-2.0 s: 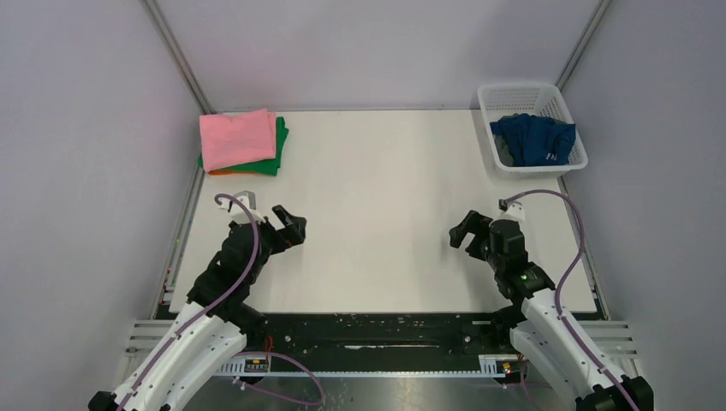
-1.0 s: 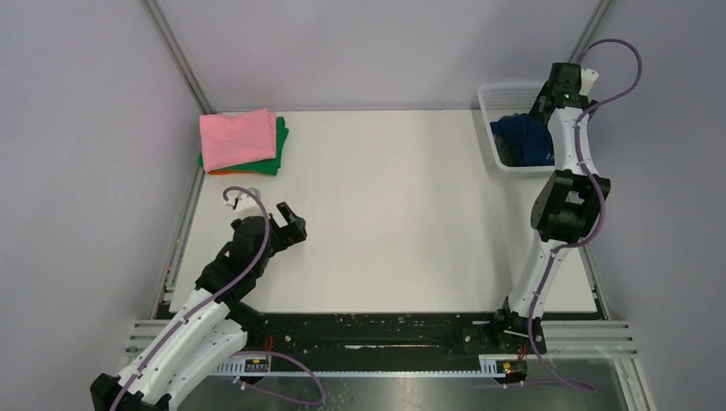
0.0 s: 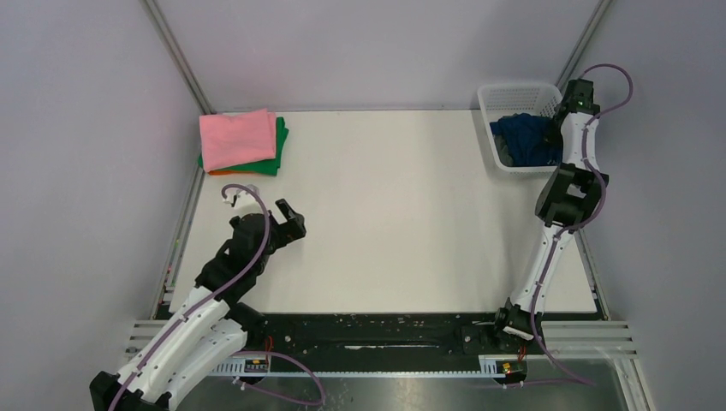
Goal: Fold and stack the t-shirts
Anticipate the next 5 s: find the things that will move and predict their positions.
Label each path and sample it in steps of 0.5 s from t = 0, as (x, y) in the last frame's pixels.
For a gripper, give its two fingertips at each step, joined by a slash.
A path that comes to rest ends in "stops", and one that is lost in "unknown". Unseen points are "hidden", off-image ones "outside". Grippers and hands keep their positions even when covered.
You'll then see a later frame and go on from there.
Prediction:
navy blue printed t-shirt: (532, 140) (473, 129) (414, 117) (362, 175) (365, 199) (398, 220) (402, 223) (401, 223) (393, 225) (383, 231) (378, 231)
robot's left gripper: (270, 227)/(300, 216) (272, 228)/(302, 217) (273, 228)/(301, 216) (269, 233)/(296, 219) (264, 240)/(291, 225) (281, 247)/(310, 233) (321, 239)/(345, 229) (353, 230)/(363, 227) (349, 233)/(349, 233) (338, 240)/(339, 240) (333, 241)/(336, 240)
robot's right gripper: (553, 146)/(554, 146) (546, 92)/(546, 92) (453, 45)/(453, 45) (367, 131)/(367, 131) (382, 154)/(382, 154) (445, 195)/(474, 205) (423, 224)/(455, 226) (418, 243)/(449, 242) (409, 261)/(437, 256) (400, 265)/(424, 258) (400, 263)/(417, 258)

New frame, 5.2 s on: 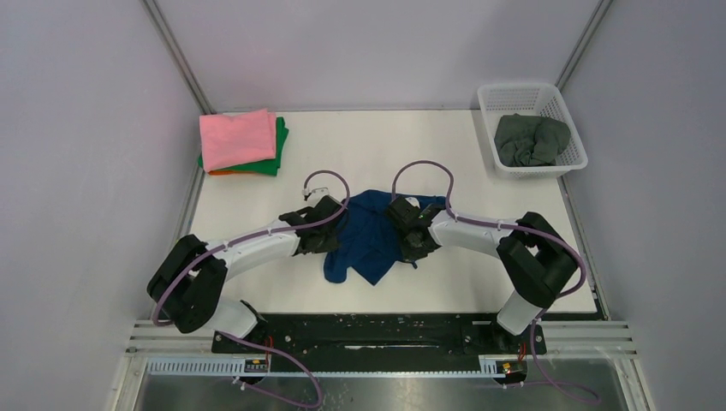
navy blue printed t-shirt: (377, 232) (374, 233) (370, 213) (367, 223) (366, 231) (368, 222) (369, 216) (369, 215) (369, 214) (371, 206) (372, 201)
robot's left gripper: (330, 244)/(330, 244) (319, 231)/(319, 231) (273, 172)/(274, 172) (154, 151)/(155, 151) (211, 107)/(212, 106) (287, 133)/(288, 133) (288, 124)/(316, 117) (283, 164)/(314, 152) (293, 225)/(321, 212) (297, 223)/(324, 210) (296, 230)/(323, 215)
robot's right gripper: (412, 258)/(413, 258) (431, 225)/(431, 225) (481, 162)/(481, 162) (582, 127)/(582, 127) (536, 81)/(536, 81) (456, 119)/(456, 119) (414, 113)/(440, 112) (419, 182)/(449, 187) (398, 258)/(427, 263) (418, 227)/(445, 237) (433, 199)/(463, 206)

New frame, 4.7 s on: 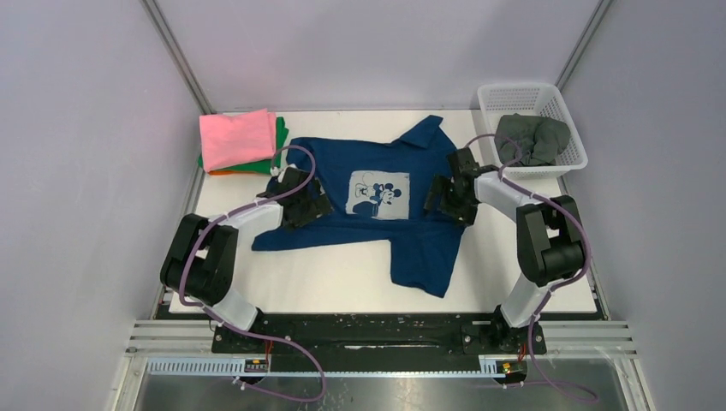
navy blue printed t-shirt: (372, 201) (372, 201) (372, 201) (372, 201) (372, 202) (373, 204) (376, 214) (377, 224) (374, 219) (373, 212) (372, 206)
robot's left gripper: (303, 224)/(330, 210) (269, 232)/(295, 212) (250, 253)/(264, 237) (260, 237)/(260, 236) (260, 243)/(260, 242) (260, 246)/(261, 246) (261, 259)/(262, 259) (254, 269)/(254, 269) (257, 260)/(258, 259) (260, 237)/(260, 236) (258, 222)/(258, 221)
robot's right gripper: (426, 214)/(454, 224) (437, 204)/(467, 212) (437, 211)/(466, 219) (438, 212)/(467, 220) (411, 258)/(439, 254) (418, 290)/(437, 286) (445, 309)/(445, 309) (449, 334)/(449, 334) (442, 283)/(442, 283) (445, 243)/(445, 243) (444, 215)/(444, 215)

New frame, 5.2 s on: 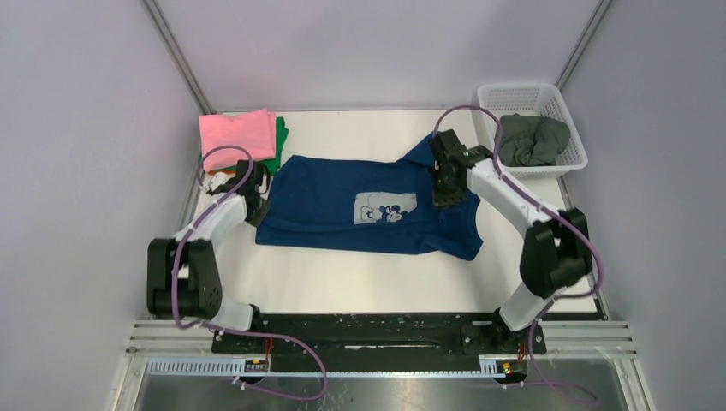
robot's left gripper: (257, 219)/(260, 214) (245, 203)/(262, 176) (266, 238)/(287, 214) (270, 218)/(291, 196) (269, 199)/(289, 177) (268, 218)/(290, 196) (268, 227)/(290, 205) stops
robot's right gripper: (440, 207)/(441, 207) (425, 185)/(455, 185) (409, 217)/(436, 223) (404, 206)/(430, 213) (390, 164)/(415, 171) (410, 199)/(438, 205) (415, 202)/(437, 209) (420, 202)/(439, 208) (420, 198)/(435, 203) (426, 202)/(427, 202) (416, 191)/(416, 191)

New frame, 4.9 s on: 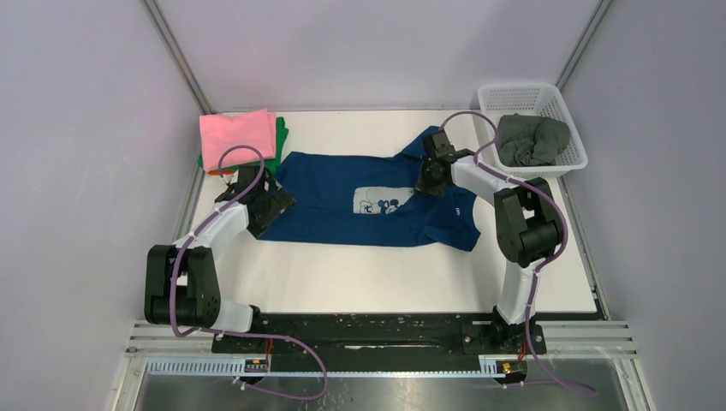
navy blue printed t-shirt: (371, 198) (371, 198) (371, 198) (373, 198) (381, 224) (385, 242) stops
robot's left gripper: (267, 227)/(290, 205) (267, 229)/(291, 208) (278, 219)/(302, 199) (293, 220)/(316, 201) (297, 250)/(322, 233) (289, 274)/(316, 256) (266, 227)/(292, 208) (287, 207)/(312, 191) (301, 205)/(304, 203) (290, 200)/(293, 199) (272, 191)/(299, 182)
robot's right gripper: (419, 193)/(419, 193) (389, 171)/(403, 178) (391, 186)/(418, 195) (403, 213)/(430, 220) (416, 244)/(444, 251) (432, 255)/(463, 262) (429, 223)/(458, 231) stops

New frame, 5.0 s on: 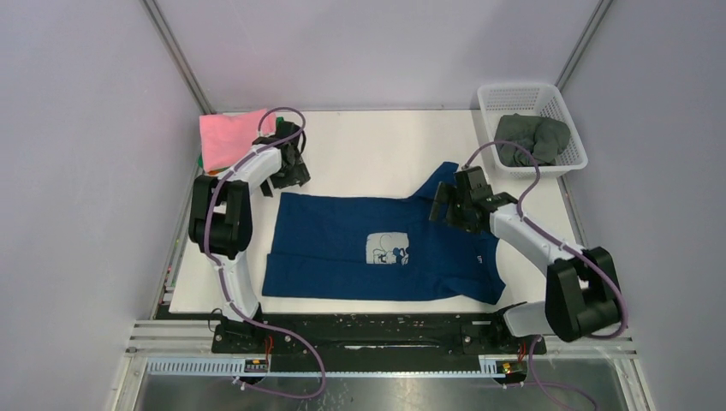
navy blue printed t-shirt: (386, 245) (386, 245) (386, 244) (385, 244) (385, 242) (385, 242) (384, 243) (383, 248) (383, 258) stops
robot's left gripper: (271, 194)/(298, 185) (277, 197)/(294, 188) (286, 195)/(289, 193) (287, 198)/(288, 198) (287, 200)/(288, 200) (287, 201)/(287, 200) (284, 198)/(285, 197) (280, 209)/(281, 208) (275, 217)/(276, 216) (266, 236)/(274, 231) (269, 237)/(297, 218)
robot's right gripper: (431, 218)/(460, 227) (428, 182)/(453, 195) (426, 175)/(450, 190) (424, 173)/(446, 188) (418, 167)/(430, 176) (425, 178)/(427, 179) (431, 175)/(431, 175) (443, 204)/(443, 204) (453, 237)/(453, 237) (450, 274)/(464, 283) (432, 247)/(457, 262)

